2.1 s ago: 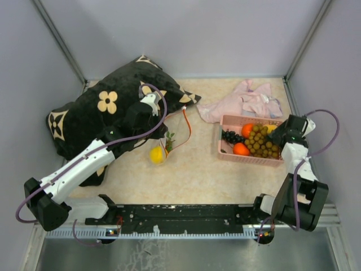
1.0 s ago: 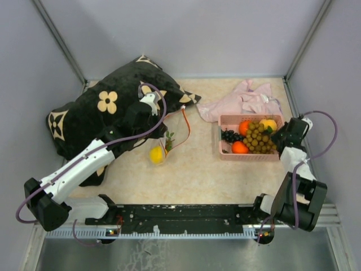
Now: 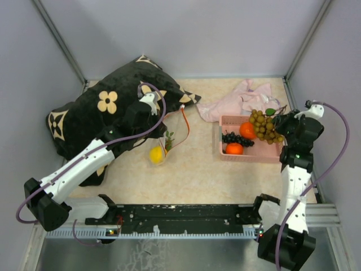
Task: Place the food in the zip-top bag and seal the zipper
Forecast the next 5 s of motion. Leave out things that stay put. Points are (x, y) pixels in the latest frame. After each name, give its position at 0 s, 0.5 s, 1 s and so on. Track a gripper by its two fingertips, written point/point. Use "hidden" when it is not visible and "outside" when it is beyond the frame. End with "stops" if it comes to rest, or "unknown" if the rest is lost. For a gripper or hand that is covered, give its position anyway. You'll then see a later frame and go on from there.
clear zip-top bag with red zipper: (171, 135) (173, 137) (174, 138) (175, 139) (176, 139) (177, 139) (176, 139) (174, 139) (174, 140) (174, 141) (169, 144)
bunch of yellow-brown longans: (266, 126) (237, 120) (212, 121) (198, 124) (189, 128) (183, 133) (181, 135) (179, 137) (179, 137) (179, 138) (177, 140)
yellow lemon: (157, 155) (159, 154) (162, 154) (167, 155) (168, 156) (167, 157) (165, 157) (160, 155) (162, 155) (160, 156) (154, 157)
small red fruit with green leaves: (168, 141) (170, 142) (174, 143) (179, 144) hidden hidden hidden hidden hidden hidden (158, 147)
robot's left gripper: (166, 127)/(166, 127) (168, 129)/(168, 129) (170, 130)/(170, 130) (171, 130)/(171, 130) stops
robot's right gripper: (278, 116)/(279, 116) (250, 106)/(250, 106) (213, 110)/(213, 109) (202, 112)/(202, 111) (190, 118)/(190, 117) (186, 123)/(186, 122) (187, 120)/(187, 120) (182, 126)/(182, 126) (183, 127)/(183, 126) (183, 128)/(183, 127) (183, 130)/(183, 130)

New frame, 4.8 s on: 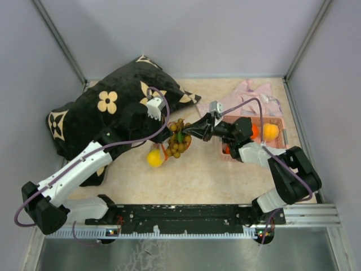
clear zip-top bag with red zipper: (170, 143) (168, 144) (168, 144) (171, 141) (170, 143) (168, 146) (177, 142) (185, 139) (181, 137) (176, 138) (176, 139)
bunch of yellow-brown longans: (178, 139) (175, 141) (176, 146) (179, 138) (178, 136) (177, 139) (184, 136) (189, 134) (183, 134) (178, 135) (178, 136)
yellow lemon: (155, 158) (151, 156) (151, 154) (156, 158) (157, 160) (155, 162) (167, 158) (177, 153) stops
robot's left gripper: (173, 134)/(173, 134) (170, 132)/(170, 132) (170, 131)/(170, 131) (173, 133)/(173, 133) (174, 134)/(174, 134) (175, 135)/(175, 135) (184, 129)/(184, 129) (177, 131)/(177, 131) (172, 132)/(172, 132) (168, 131)/(168, 131) (167, 133)/(167, 133)
robot's right gripper: (183, 129)/(183, 128) (182, 134)/(182, 134) (182, 143)/(182, 143) (183, 127)/(183, 126) (180, 124)/(181, 124) (179, 131)/(179, 130) (190, 124)/(190, 124) (194, 124)/(194, 123) (187, 122)/(187, 121) (180, 129)/(183, 124) (178, 128)/(185, 117)

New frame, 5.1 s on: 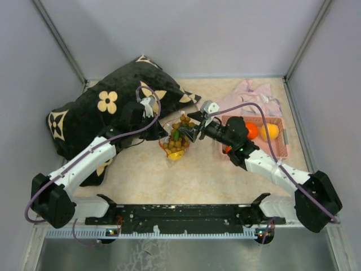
clear zip-top bag with red zipper: (175, 139) (176, 139) (176, 139) (177, 140) (178, 140) (180, 136) (183, 140) (184, 141) stops
bunch of yellow-brown longans: (178, 136) (179, 136) (180, 136) (182, 136) (183, 136) (181, 129) (182, 132) (183, 134) (183, 138) (183, 140) (181, 142)
yellow lemon: (175, 152) (175, 152) (174, 152) (174, 153) (173, 153) (180, 154) (186, 157) (189, 158) stops
robot's left gripper: (167, 134)/(167, 134) (167, 134)/(167, 134) (168, 134)/(168, 134) (169, 134)/(169, 134) (169, 134)/(169, 134) (167, 127)/(167, 127) (169, 133)/(169, 133) (169, 131)/(169, 131) (171, 142)/(171, 142) stops
robot's right gripper: (178, 127)/(186, 115) (196, 125)/(207, 118) (195, 146)/(204, 144) (188, 138)/(195, 137) (192, 138)/(192, 138) (197, 124)/(197, 124) (198, 128)/(199, 128) (200, 125)/(201, 125) (193, 139)/(199, 136) (191, 128)/(200, 120) (185, 128)/(190, 123)

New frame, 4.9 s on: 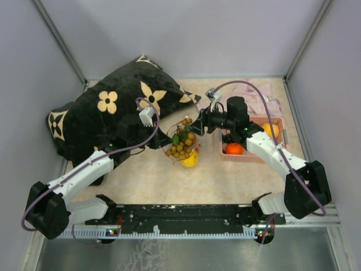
clear zip-top bag with red zipper: (183, 142) (183, 147) (181, 149) (181, 150) (182, 150) (181, 150) (181, 150) (181, 150) (181, 150) (184, 145) (185, 141)
bunch of yellow-brown longans: (182, 140) (180, 146) (180, 150) (181, 150) (182, 149) (182, 149) (180, 149) (179, 149) (180, 148) (183, 142) (184, 138)
robot's right gripper: (187, 128)/(194, 122) (178, 135)/(181, 131) (180, 135)/(186, 131) (194, 124)/(203, 118) (205, 147)/(212, 145) (195, 140)/(203, 137) (192, 141)/(201, 138) (189, 140)/(199, 137) (192, 142)/(200, 140) (201, 132)/(201, 132) (195, 125)/(195, 125)

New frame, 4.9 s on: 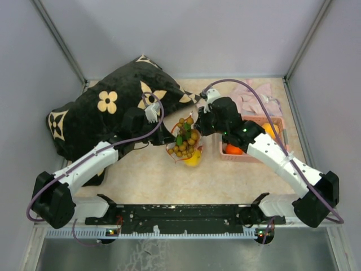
clear zip-top bag with red zipper: (186, 141) (184, 140) (183, 139) (179, 137) (176, 135) (174, 134) (172, 133) (171, 128) (171, 131) (169, 133) (167, 134)
bunch of yellow-brown longans: (184, 138) (184, 138) (184, 138) (181, 136) (179, 135) (177, 135) (175, 135) (172, 131) (172, 134) (172, 137) (171, 138)
yellow lemon: (192, 158) (189, 159) (186, 160) (177, 156) (167, 153) (164, 152) (161, 151) (161, 147) (160, 149) (157, 151) (155, 152)
robot's left gripper: (177, 140)/(177, 140) (173, 135)/(173, 135) (173, 134)/(173, 134) (169, 124)/(169, 124) (169, 123)/(169, 123) (169, 122)/(169, 122) (169, 121)/(169, 121) (165, 108)/(165, 108) (165, 118)/(165, 118) (163, 117)/(163, 117) (162, 119)/(162, 119)
robot's right gripper: (195, 125)/(195, 125) (203, 121)/(203, 121) (198, 116)/(199, 116) (200, 116)/(200, 115) (194, 119)/(201, 116) (182, 144)/(187, 133) (172, 154)/(172, 150) (170, 141)/(170, 141) (172, 150)/(173, 145) (196, 138)/(204, 127) (223, 136)/(235, 131)

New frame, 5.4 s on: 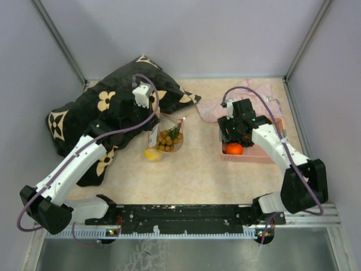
bunch of dark grapes: (237, 139) (237, 139) (239, 140) (239, 139) (242, 126) (225, 119) (202, 119) (183, 129) (166, 137) stops
robot's left gripper: (159, 120)/(159, 120) (159, 119)/(159, 119) (159, 120)/(159, 120) (160, 120)/(160, 120) (161, 121)/(161, 121) (164, 122)/(164, 122) (165, 124)/(165, 124) (166, 124)/(166, 124) (166, 125)/(166, 125) (167, 127)/(167, 127) (168, 128)/(168, 128)
robot's right gripper: (223, 138)/(235, 133) (226, 142)/(239, 137) (227, 142)/(240, 138) (234, 140)/(239, 139) (240, 129)/(243, 128) (232, 116)/(235, 116) (199, 120)/(201, 117) (169, 134)/(169, 130) (164, 137)/(164, 134) (171, 133)/(171, 130) (169, 132)/(169, 129)

